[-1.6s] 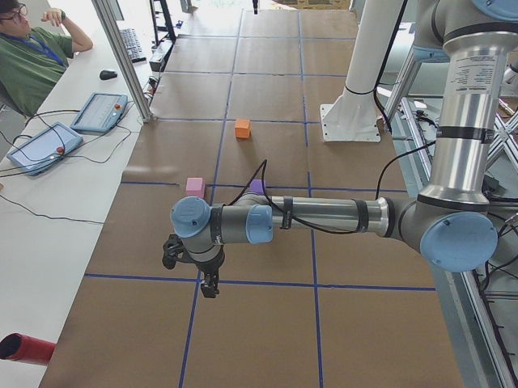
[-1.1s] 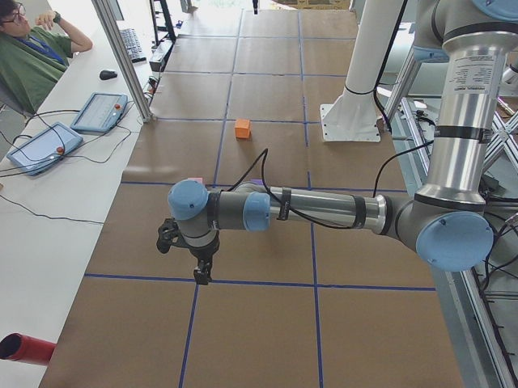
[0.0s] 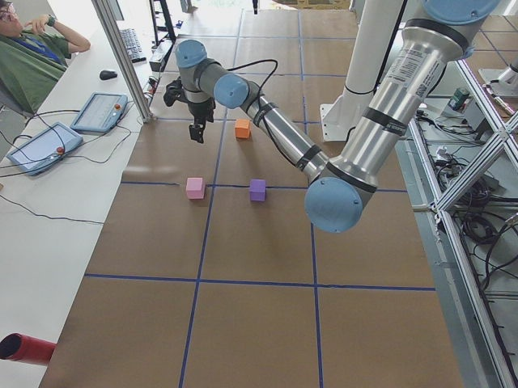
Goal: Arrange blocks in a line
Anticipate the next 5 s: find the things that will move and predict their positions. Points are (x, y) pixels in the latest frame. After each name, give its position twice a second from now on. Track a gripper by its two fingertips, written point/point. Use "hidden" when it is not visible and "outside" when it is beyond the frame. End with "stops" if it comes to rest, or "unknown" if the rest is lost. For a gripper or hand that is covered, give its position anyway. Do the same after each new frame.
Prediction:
orange block: (242, 129) (242, 129) (242, 129) (242, 129) (242, 129) (242, 129) (242, 129) (241, 135) (239, 143) (237, 151) (233, 165)
robot's left gripper: (201, 142)/(211, 123) (221, 122)/(230, 106) (235, 122)/(241, 107) (240, 124)/(244, 111) (242, 126)/(245, 114) (241, 131)/(244, 118) (242, 135)/(245, 123) (242, 131)/(244, 123) (246, 134)/(247, 126) (240, 155)/(242, 146) (228, 170)/(230, 162)

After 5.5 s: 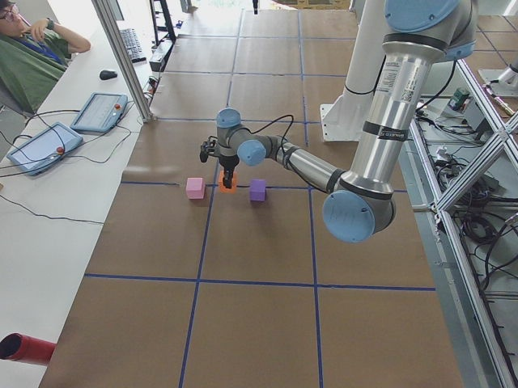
robot's left gripper: (228, 188)/(231, 179) (230, 192)/(232, 182) (230, 191)/(232, 182) (229, 193)/(233, 177) (228, 188)/(232, 171) (208, 190)/(214, 170) (196, 242)/(201, 218) (204, 277)/(210, 249) (208, 288)/(217, 260) (223, 288)/(231, 259) (229, 291)/(237, 262)

